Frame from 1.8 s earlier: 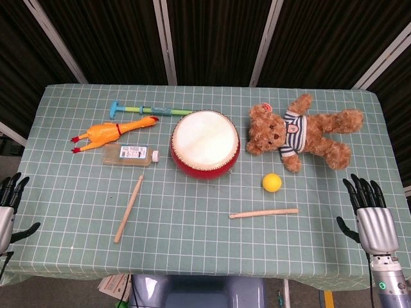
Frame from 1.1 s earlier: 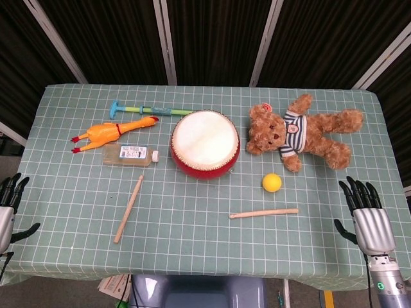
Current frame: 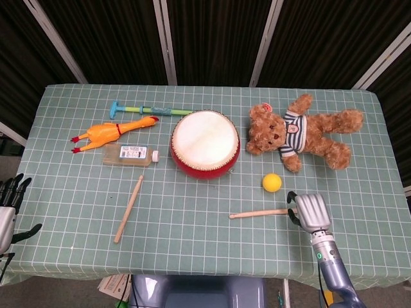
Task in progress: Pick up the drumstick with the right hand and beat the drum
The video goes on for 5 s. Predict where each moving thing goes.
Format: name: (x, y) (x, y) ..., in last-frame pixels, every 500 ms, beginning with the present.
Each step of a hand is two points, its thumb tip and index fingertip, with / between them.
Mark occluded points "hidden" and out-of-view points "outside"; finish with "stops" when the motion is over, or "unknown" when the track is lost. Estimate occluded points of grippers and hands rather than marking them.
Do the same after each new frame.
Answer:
wooden drumstick: (264, 213) (264, 213) (264, 213) (263, 209) (263, 204) (263, 205) (263, 206) (262, 204) (264, 192) (262, 164) (253, 136)
right robot hand: (290, 210)/(289, 201) (285, 216)/(284, 207) (284, 216)/(284, 210) (282, 214)/(281, 204) (280, 213)/(278, 196) (281, 214)/(279, 199) (281, 212)/(281, 203) (282, 208)/(281, 202) (285, 197)/(285, 191) (283, 172)/(284, 165) (273, 148)/(275, 141)

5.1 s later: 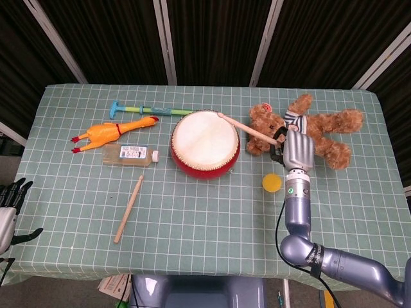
wooden drumstick: (254, 133) (257, 121) (243, 157) (250, 126) (262, 117) (248, 157) (244, 150) (273, 170) (280, 206) (273, 212) (271, 222)
right robot hand: (272, 146)/(274, 140) (272, 136)/(275, 130) (262, 156)/(259, 146) (270, 134)/(271, 127) (276, 133)/(279, 126) (263, 155)/(262, 144) (266, 150)/(266, 140) (296, 173)/(296, 164) (300, 208)/(300, 199) (293, 215)/(293, 205) (298, 216)/(297, 194)

